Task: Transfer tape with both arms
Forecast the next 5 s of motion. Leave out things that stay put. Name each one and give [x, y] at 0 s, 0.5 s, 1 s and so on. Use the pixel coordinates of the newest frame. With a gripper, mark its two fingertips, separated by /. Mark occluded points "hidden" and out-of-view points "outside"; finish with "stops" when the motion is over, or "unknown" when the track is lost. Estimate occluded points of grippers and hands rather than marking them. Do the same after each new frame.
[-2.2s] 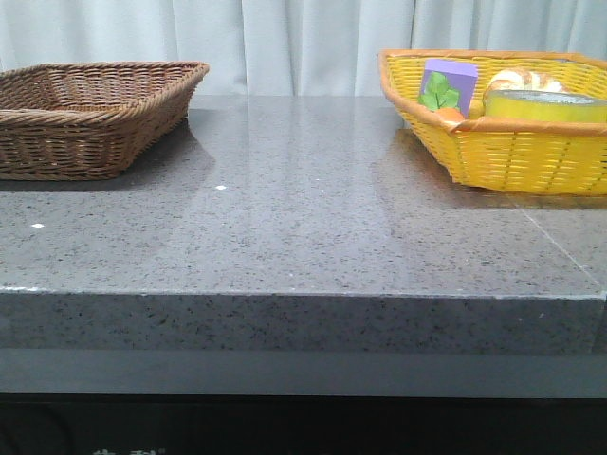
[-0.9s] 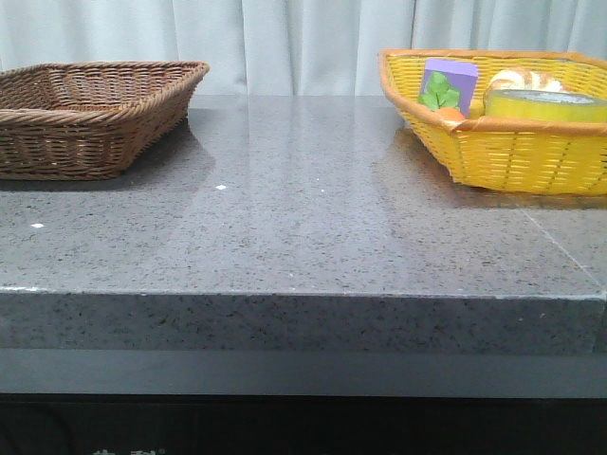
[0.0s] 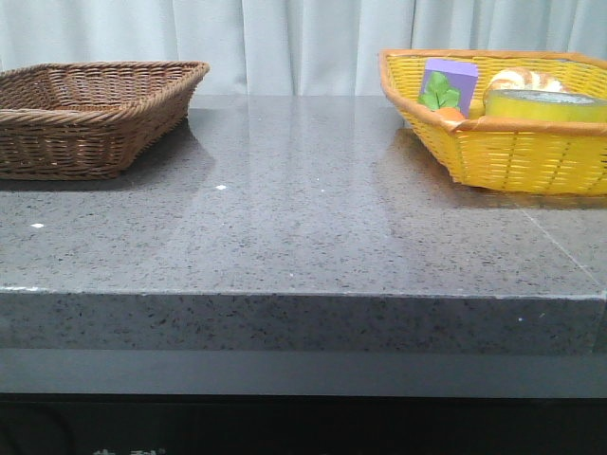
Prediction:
yellow tape roll: [548, 124] [548, 124] [548, 124] [548, 124] [548, 124] [548, 124] [551, 100] [512, 46] [397, 18] [278, 83] [282, 150]
robot's right gripper: outside outside outside outside [596, 51]/outside [564, 117]/outside [577, 126]/[598, 131] [582, 17]/[604, 21] outside [304, 95]/[323, 91] [298, 131]/[328, 123]

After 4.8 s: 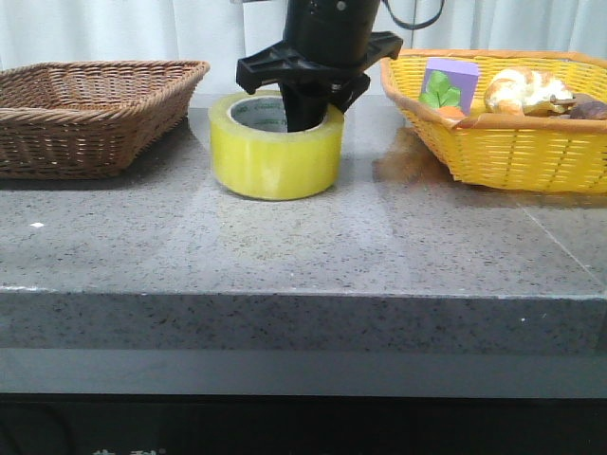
yellow tape roll: [276, 145] [291, 157] [291, 157] [291, 157] [291, 157] [291, 157] [291, 157] [291, 157] [288, 158] [281, 147] [240, 119]
robot's left gripper: outside outside outside outside outside outside [249, 10]/[289, 23] [281, 104]/[314, 119] [290, 158]/[322, 177] [296, 172]/[307, 179] [305, 81]/[317, 86]
robot's right gripper: [307, 137]/[325, 132] [290, 40]/[329, 38] outside outside outside stops

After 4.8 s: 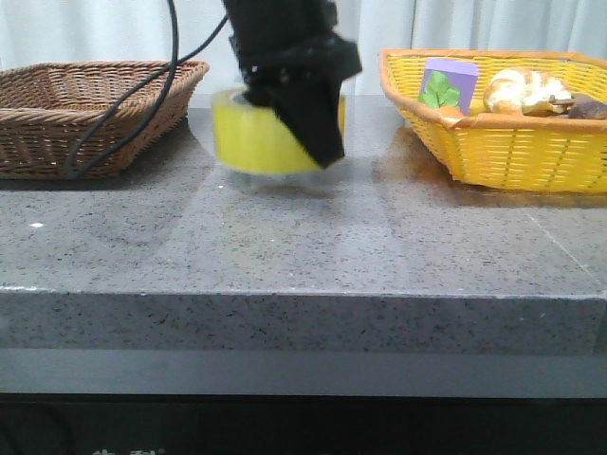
yellow tape roll: [278, 130] [188, 104] [99, 78] [57, 94] [65, 113] stops
robot's left gripper: [300, 141]/[311, 146] [259, 2]/[272, 5] outside/[117, 2] [82, 99]/[98, 102] [78, 74]/[114, 78] outside outside outside stops

